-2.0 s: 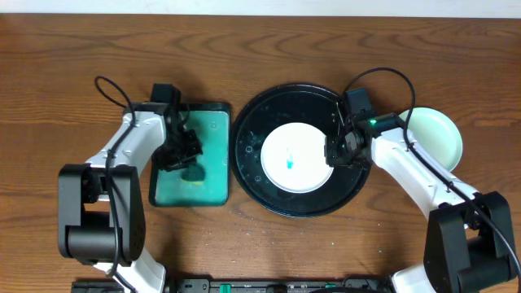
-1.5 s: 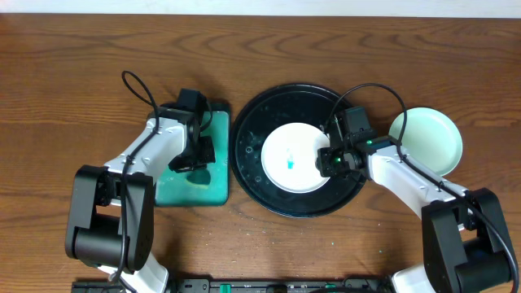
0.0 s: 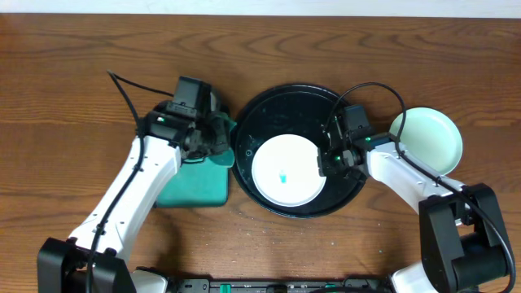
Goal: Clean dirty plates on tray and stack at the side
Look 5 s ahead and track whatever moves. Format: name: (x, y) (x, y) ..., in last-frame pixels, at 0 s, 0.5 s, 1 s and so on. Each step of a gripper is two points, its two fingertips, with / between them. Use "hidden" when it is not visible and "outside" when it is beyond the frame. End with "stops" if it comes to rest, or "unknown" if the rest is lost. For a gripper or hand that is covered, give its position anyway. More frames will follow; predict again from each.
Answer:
green sponge: (221, 142) (238, 149) (255, 157) (272, 164) (286, 171) (296, 174) (288, 165) (284, 161) (296, 178) (290, 171) (275, 162)
left gripper: (212, 140)/(227, 144) (230, 147)/(244, 152) (247, 154)/(261, 160) (264, 160)/(278, 168) (278, 165)/(290, 174) (288, 168)/(298, 177) (280, 161)/(293, 168) (277, 158)/(290, 165) (287, 173)/(298, 181) (281, 166)/(293, 175) (267, 158)/(280, 165)

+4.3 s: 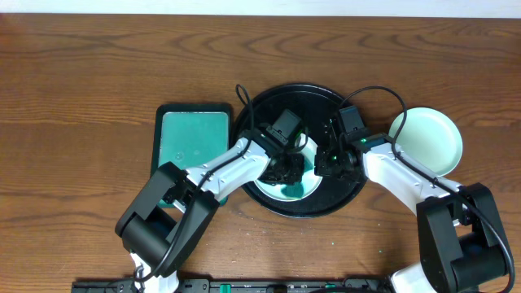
white plate: (287, 166) (286, 166) (286, 165) (286, 165) (286, 165) (242, 129) (212, 116) (191, 109) (194, 103) (197, 97) (204, 120)
green sponge: (296, 175) (281, 166) (266, 156) hidden (190, 161) stops
left gripper: (287, 169)/(298, 179) (273, 161)/(285, 169) (259, 153)/(273, 160) (202, 141)/(217, 146) (184, 156)/(206, 159) (172, 156)/(198, 162) stops
right gripper: (316, 164)/(324, 164) (315, 163)/(324, 164) (315, 163)/(323, 164) (315, 163)/(323, 164) (316, 160)/(324, 161) (280, 124)/(285, 129) (241, 120)/(248, 122) (209, 123)/(219, 121) (210, 118)/(220, 114) (211, 113)/(222, 108) (226, 126)/(235, 124)

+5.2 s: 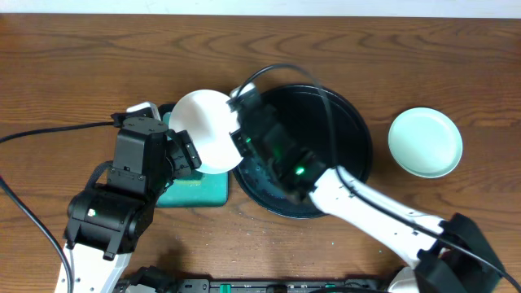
white plate: (208, 132) (352, 111) (400, 129) (424, 142) stops
left gripper: (169, 156)/(198, 163) (169, 156)/(198, 163) (169, 156)/(198, 163) (169, 156)/(198, 163) (169, 156)/(198, 163) (169, 156)/(198, 163) (169, 156)/(198, 163) (169, 156)/(198, 163) (130, 135)/(169, 130) (127, 152)/(165, 144) (136, 168)/(171, 162)
right gripper: (234, 133)/(242, 133) (386, 125)/(391, 130) (400, 124)/(408, 136) (385, 116)/(397, 135) (370, 137)/(400, 133) (359, 159)/(402, 141) (357, 181)/(401, 164) (354, 179)/(397, 160) stops

